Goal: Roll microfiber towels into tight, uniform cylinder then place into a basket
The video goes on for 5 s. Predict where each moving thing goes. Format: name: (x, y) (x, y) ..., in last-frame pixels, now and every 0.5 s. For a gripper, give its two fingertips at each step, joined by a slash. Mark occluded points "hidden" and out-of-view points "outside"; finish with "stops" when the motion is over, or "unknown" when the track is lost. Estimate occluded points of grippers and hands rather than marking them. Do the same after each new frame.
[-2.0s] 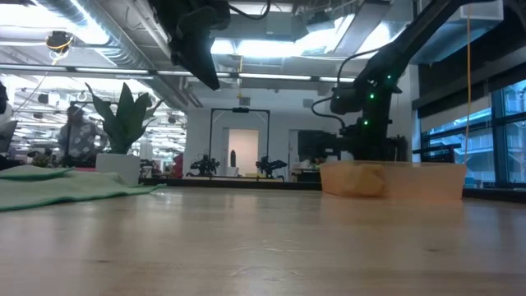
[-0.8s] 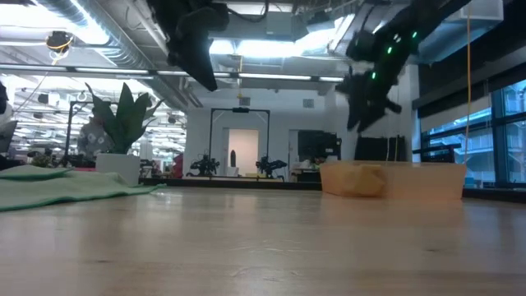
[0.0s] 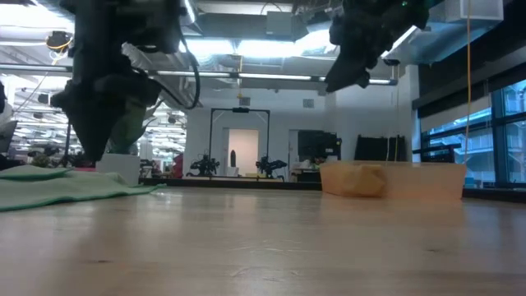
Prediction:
green microfiber towel: (54, 187) (54, 187) (66, 189) (77, 190) (89, 192) stops
robot's left gripper: (95, 160)/(96, 160) (82, 191)/(83, 191) (129, 192)/(130, 193) (163, 169)/(164, 169) (129, 154)/(130, 154) (123, 155)/(130, 156) (112, 165)/(119, 166) (114, 173)/(121, 175) (113, 176)/(113, 176) (122, 146)/(122, 146) (124, 137)/(127, 137)
robot's right gripper: (326, 83)/(327, 91) (324, 80)/(325, 89) (323, 79)/(325, 89) (321, 78)/(323, 87) (321, 78)/(323, 87) (321, 78)/(323, 87) (321, 78)/(323, 87) (321, 78)/(323, 87) (321, 78)/(323, 87) (322, 72)/(321, 81) (321, 62)/(318, 72)

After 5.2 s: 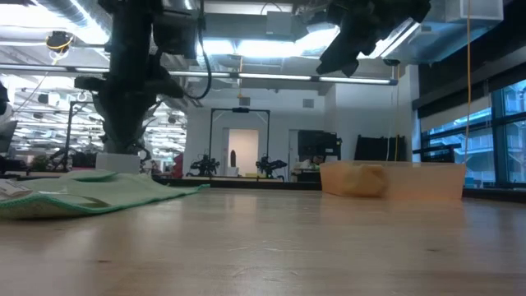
green microfiber towel: (89, 192) (89, 192) (89, 192) (89, 192) (89, 192) (89, 192) (89, 191) (96, 182) (112, 159) (140, 140) (160, 131)
robot's left gripper: (121, 139)/(127, 140) (114, 163)/(121, 165) (122, 172)/(129, 173) (120, 165)/(126, 166) (115, 164)/(122, 165) (109, 172)/(115, 174) (109, 176)/(109, 176) (108, 131)/(108, 131) (142, 72)/(142, 72) (174, 19)/(174, 19) outside
robot's right gripper: (321, 61)/(317, 71) (320, 59)/(316, 70) (317, 57)/(314, 68) (317, 57)/(314, 68) (317, 59)/(314, 70) (317, 59)/(314, 70) (317, 59)/(314, 70) (312, 54)/(306, 63) (278, 60)/(271, 67) (272, 60)/(264, 66) (245, 30)/(243, 35)

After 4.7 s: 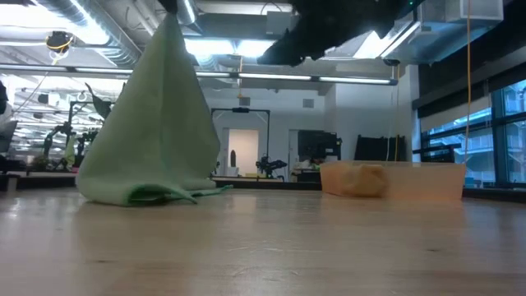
green microfiber towel: (155, 134) (163, 129) (172, 125) (181, 120) (188, 119) (196, 117) (204, 108) (218, 93) (228, 86) (223, 89) (224, 95)
robot's left gripper: (173, 13)/(173, 13) outside outside outside outside outside outside outside outside outside outside
robot's right gripper: (263, 56)/(258, 61) (240, 38)/(238, 43) (231, 44)/(231, 50) (225, 26)/(232, 32) (225, 16)/(233, 24) (240, 37)/(250, 41) (248, 55)/(258, 57) (250, 63)/(261, 65) (260, 85)/(270, 85) (272, 102)/(282, 102) (276, 109)/(278, 109)

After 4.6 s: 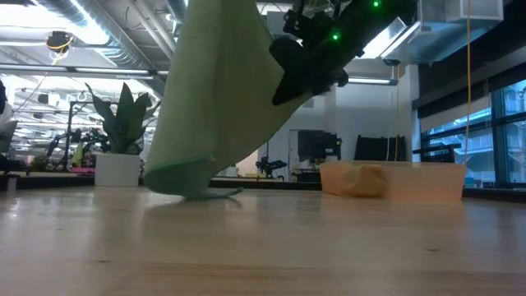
green microfiber towel: (221, 90) (225, 96) (228, 102) (251, 104) (259, 106) (270, 106) (283, 105) (277, 93) (263, 91) (244, 101) (230, 107)
robot's left gripper: outside outside outside (183, 3)/(183, 3) (184, 8)/(184, 8) (176, 5)/(176, 5) (206, 16)/(206, 16) outside outside outside (182, 15)/(182, 15)
robot's right gripper: (274, 104)/(284, 104) (278, 103)/(279, 103) (302, 45)/(302, 45) (314, 41)/(314, 41) (314, 43)/(314, 43) (326, 24)/(326, 24) (338, 1)/(338, 2) outside outside (320, 14)/(320, 14) (304, 45)/(304, 45)

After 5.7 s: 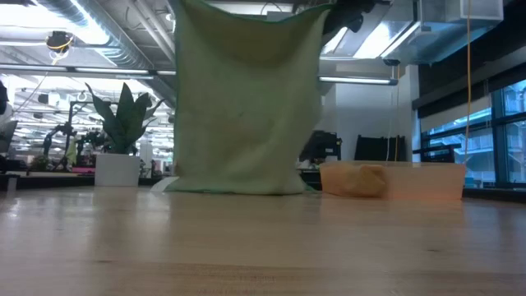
green microfiber towel: (244, 104) (242, 107) (244, 122) (241, 151) (241, 173) (245, 184) (247, 189) (248, 194) (248, 196) (245, 196) (222, 197)
robot's left gripper: outside outside (108, 25)/(108, 25) (82, 73)/(82, 73) (105, 121)/(105, 121) (117, 138)/(117, 138) (128, 140)/(128, 140) (130, 141)/(135, 140) (154, 138)/(158, 136) (141, 191)/(144, 192) (107, 208)/(109, 208)
robot's right gripper: (321, 33)/(321, 33) (354, 45)/(354, 46) (376, 69)/(375, 69) (372, 123)/(372, 123) (356, 155)/(356, 155) (341, 164)/(341, 164) (339, 165)/(339, 164) (336, 165)/(335, 164) (374, 148)/(372, 160) (374, 195)/(372, 200) (334, 199)/(335, 201)

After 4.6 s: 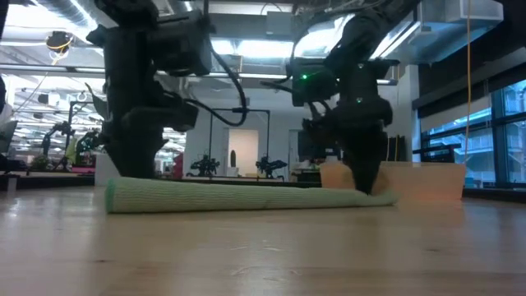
green microfiber towel: (245, 196) (216, 197) (197, 201) (187, 202) (187, 203) (194, 204) (195, 205) (202, 204) (214, 203) (219, 203) (219, 203)
robot's left gripper: (135, 200)/(138, 201) (96, 209)/(98, 209) (101, 211)/(105, 209) (103, 158)/(107, 155) (77, 201)/(81, 200) (102, 203)/(107, 200) (113, 179)/(118, 173) (128, 195)/(130, 192) (133, 207)/(136, 205) (134, 168)/(136, 164) (117, 144)/(115, 139)
robot's right gripper: (364, 199)/(363, 203) (326, 198)/(327, 199) (286, 184)/(289, 184) (295, 145)/(295, 154) (315, 191)/(315, 193) (289, 186)/(293, 186) (291, 148)/(291, 156) (295, 173)/(294, 180) (294, 190)/(297, 192) (298, 139)/(291, 145) (325, 134)/(305, 137)

